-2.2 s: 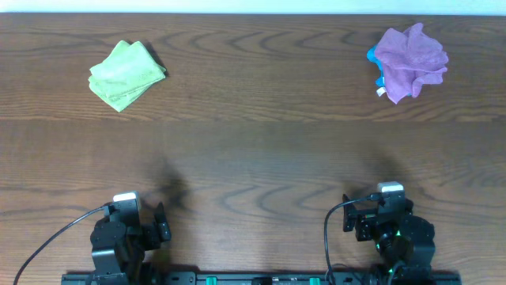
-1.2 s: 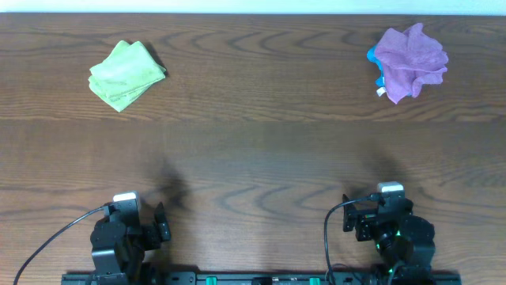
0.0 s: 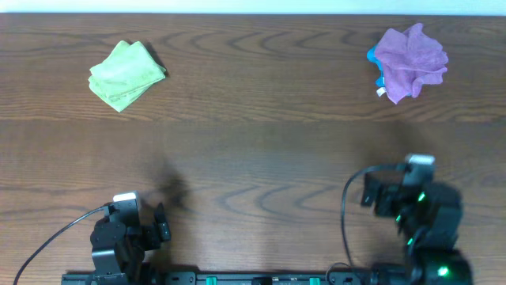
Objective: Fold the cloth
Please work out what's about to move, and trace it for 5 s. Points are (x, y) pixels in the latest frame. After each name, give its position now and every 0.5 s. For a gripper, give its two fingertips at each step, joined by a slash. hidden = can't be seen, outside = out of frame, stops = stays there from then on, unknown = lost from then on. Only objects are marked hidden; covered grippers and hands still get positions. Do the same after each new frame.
purple cloth: (411, 60) (411, 60) (411, 60) (410, 60) (406, 58) (368, 77) (308, 110) (247, 143) (259, 112) stops
robot's right gripper: (363, 178)/(405, 181) (401, 92)/(446, 102) (418, 55)/(456, 68) (401, 54)/(432, 64) (410, 56)/(413, 57) (418, 49)/(418, 49) (364, 82)/(364, 82) (267, 130)/(267, 130) (263, 100)/(295, 82) (282, 119)/(314, 114) (276, 138)/(302, 140)

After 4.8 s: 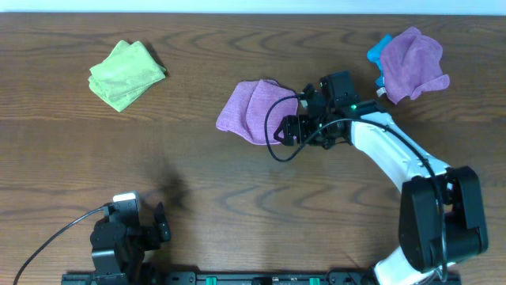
purple cloth: (259, 112) (259, 112) (259, 112) (267, 107) (302, 97) (301, 111) (301, 162) (301, 125) (301, 110) stops
robot's right gripper: (275, 135)/(302, 136) (277, 138)/(302, 142) (275, 132)/(290, 135) (292, 102)/(292, 102) (326, 70)/(326, 70) (309, 85)/(309, 85) (319, 126)/(319, 126) (311, 71)/(313, 70) (326, 59)/(356, 55) (287, 94)/(309, 87) (277, 109)/(295, 102)

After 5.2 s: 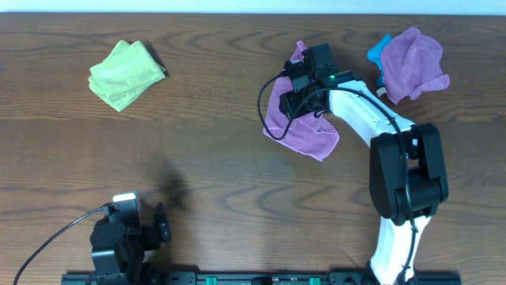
purple cloth: (300, 109) (300, 109) (301, 109) (304, 106) (313, 105) (317, 107) (317, 107) (317, 107) (317, 107) (314, 108) (304, 114)
robot's left gripper: (121, 211)/(160, 206) (121, 211)/(160, 206) (121, 211)/(160, 206) (121, 211)/(160, 206) (121, 211)/(160, 206) (125, 196)/(165, 193) (143, 180)/(179, 174) (163, 147)/(192, 133) (169, 147)/(195, 131) (169, 147)/(195, 131) (170, 144)/(195, 127)
robot's right gripper: (280, 109)/(296, 103) (284, 108)/(296, 103) (291, 107)/(291, 107) (321, 80)/(321, 80) (374, 85)/(396, 85) (342, 114)/(362, 111) (326, 122)/(344, 116) (310, 144)/(326, 134) (310, 160)/(326, 149) (312, 167)/(326, 156) (295, 169)/(295, 169)

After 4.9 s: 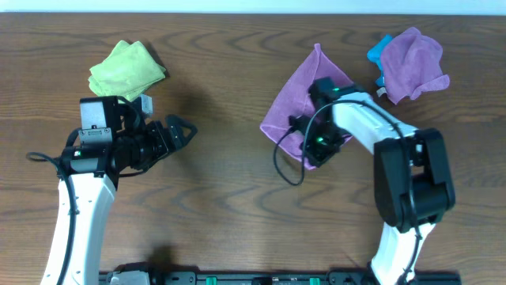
purple cloth: (311, 108) (282, 130) (273, 137) stops
robot's left gripper: (170, 145)/(195, 129) (171, 141)/(193, 120) (171, 133)/(193, 113) (165, 143)/(186, 121) (190, 159)/(213, 138) (207, 164)/(230, 146) (225, 159)/(240, 148) (234, 156)/(234, 156) (237, 156)/(237, 156) stops
robot's right gripper: (312, 164)/(312, 164) (238, 174)/(238, 174) (224, 149)/(240, 130) (278, 113)/(298, 104) (337, 121)/(354, 122) (331, 135)/(346, 136) (330, 135)/(346, 137) (324, 155)/(341, 161) (319, 170)/(332, 184) (304, 163)/(318, 174) (309, 161)/(309, 161)

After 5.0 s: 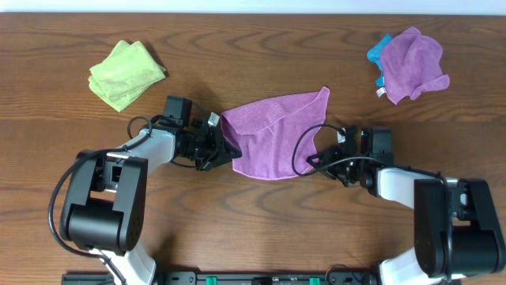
purple cloth: (276, 135) (282, 114) (279, 75) (275, 50) (271, 57) (270, 96) (271, 122) (272, 122) (269, 111) (266, 105) (267, 105)
robot's left gripper: (241, 156)/(241, 155) (245, 119)/(245, 119) (232, 60)/(233, 59) (223, 19)/(224, 19) (221, 66)/(222, 66) (226, 116)/(227, 116) (231, 164)/(231, 164) (231, 145)/(232, 145) (228, 108)/(229, 108) (224, 92)/(224, 92) (223, 94)/(226, 92)
robot's right gripper: (309, 161)/(309, 161) (313, 127)/(313, 127) (325, 62)/(325, 62) (327, 16)/(327, 16) (323, 61)/(323, 61) (322, 98)/(322, 98) (323, 152)/(323, 152) (324, 137)/(324, 137) (316, 110)/(316, 110) (314, 97)/(314, 97) (314, 102)/(314, 102)

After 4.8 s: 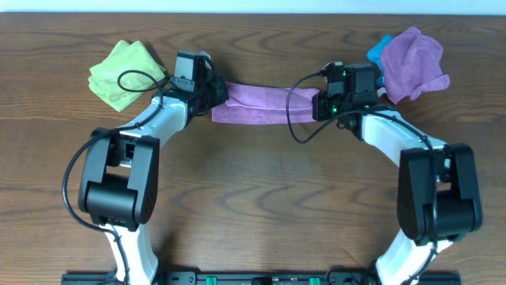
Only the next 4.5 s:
purple cloth: (266, 105) (267, 105) (268, 106) (268, 106) (268, 106) (268, 105) (268, 102) (268, 104) (265, 101) (247, 100)
robot's left gripper: (225, 90)/(225, 90) (207, 98)/(227, 89) (205, 74)/(219, 69) (235, 80)/(236, 80) (234, 103)/(235, 103) (234, 103)/(235, 103) (233, 105)/(234, 105) (233, 107)/(233, 107) (233, 108)/(234, 108) (228, 105)/(228, 105)
robot's right gripper: (314, 99)/(314, 99) (307, 104)/(323, 102) (309, 94)/(341, 98) (314, 102)/(339, 118) (311, 114)/(330, 134) (298, 105)/(315, 122) (301, 100)/(306, 105) (306, 105)/(306, 105) (294, 91)/(294, 91) (259, 88)/(259, 88)

